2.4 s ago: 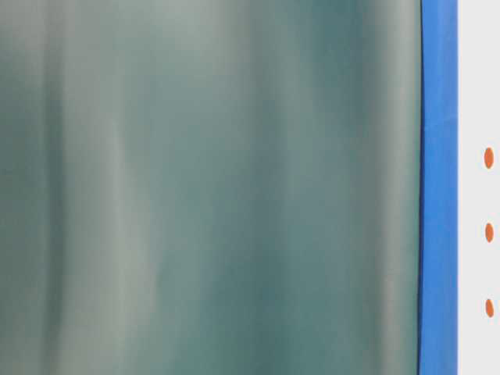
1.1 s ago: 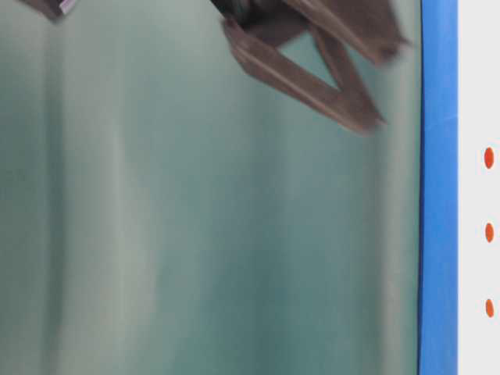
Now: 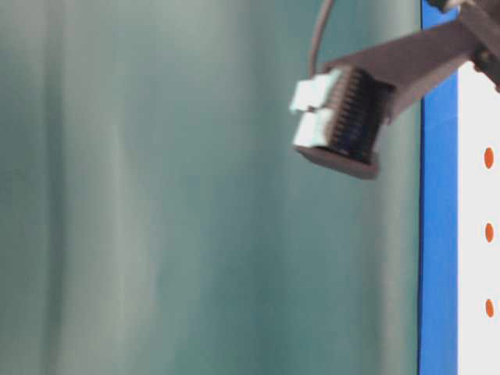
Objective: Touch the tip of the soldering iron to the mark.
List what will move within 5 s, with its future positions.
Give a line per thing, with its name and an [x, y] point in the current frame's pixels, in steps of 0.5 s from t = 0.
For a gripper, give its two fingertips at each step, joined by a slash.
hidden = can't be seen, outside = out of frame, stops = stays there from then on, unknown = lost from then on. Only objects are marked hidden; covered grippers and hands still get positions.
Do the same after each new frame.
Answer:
red soldering iron: hidden hidden hidden hidden [386, 201] [373, 198] [350, 191] [344, 186] [361, 161] [371, 145] [373, 146]
black robot gripper: outside outside outside outside [423, 162]/[408, 177] [399, 170]/[386, 182] [370, 170]/[360, 180] [364, 166]/[355, 176] [378, 138]/[369, 150] [386, 121]/[378, 134] [388, 121]/[381, 134]

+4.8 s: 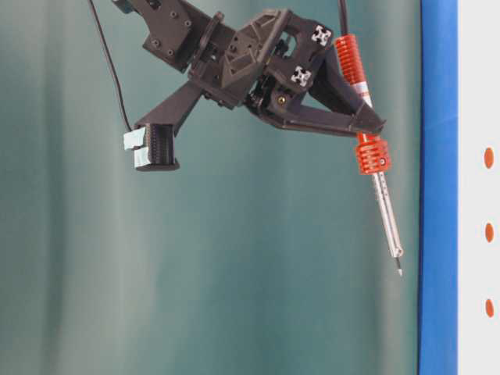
red soldering iron: [371, 145] [377, 146] [384, 149] [426, 168] [458, 178] [458, 178] [459, 179] [459, 179] [457, 180] [380, 187] [359, 164]
black robot gripper: [386, 121]/[378, 134] [392, 122]/[385, 134] [400, 124]/[393, 136] [439, 144]/[434, 156] [474, 151]/[467, 164] [474, 151]/[467, 164] [475, 151]/[468, 164] [475, 151]/[468, 164] [473, 152]/[467, 166] [395, 161]/[388, 172] [373, 138]/[366, 149]

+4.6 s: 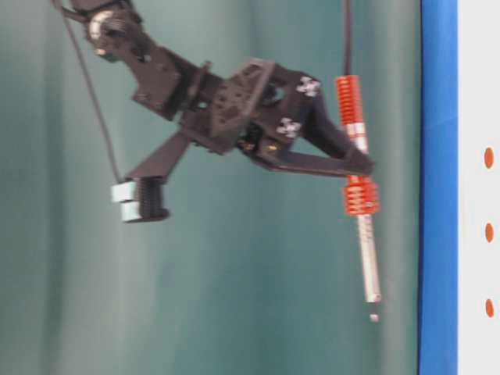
red soldering iron: [360, 188] [358, 157] [356, 127] [354, 96] [354, 95] [363, 95] [418, 99] [449, 103] [455, 104] stops
black robot gripper: [375, 163]/[367, 173] [373, 131]/[365, 142] [370, 100]/[364, 111] [368, 68]/[362, 79] [368, 67]/[362, 79] [378, 67]/[371, 79] [432, 71]/[426, 84] [463, 74]/[458, 87] [470, 74]/[465, 88] stops

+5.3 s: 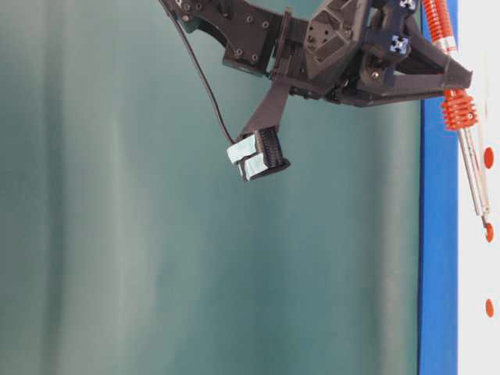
red soldering iron: [457, 102] [388, 106] [372, 74] [355, 42] [348, 14] [347, 9] [347, 9] [357, 11] [405, 21] [454, 30] [454, 30]
black robot gripper: [473, 72]/[466, 87] [403, 78]/[397, 91] [386, 46]/[380, 58] [370, 14]/[364, 25] [362, 0]/[357, 1] outside outside outside outside [468, 0]/[463, 13] [469, 0]/[464, 13]

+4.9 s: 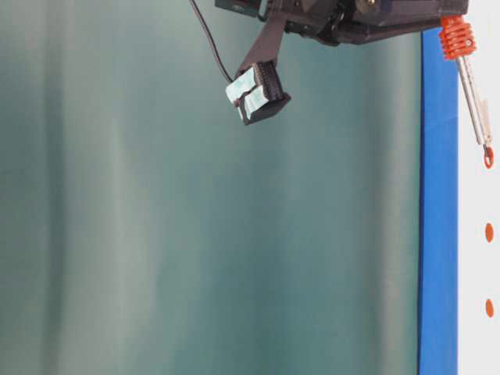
red soldering iron: [454, 30] [454, 30] [452, 31] [424, 32] [331, 28] [336, 20] [376, 4] [407, 7] [436, 130] [459, 258] hidden
black robot gripper: [469, 0]/[464, 13] [469, 0]/[464, 13] [467, 0]/[462, 14] [438, 2]/[433, 15] [347, 1]/[341, 12] [344, 0]/[337, 5] outside outside [475, 79]/[460, 92] [498, 208]/[487, 227] outside

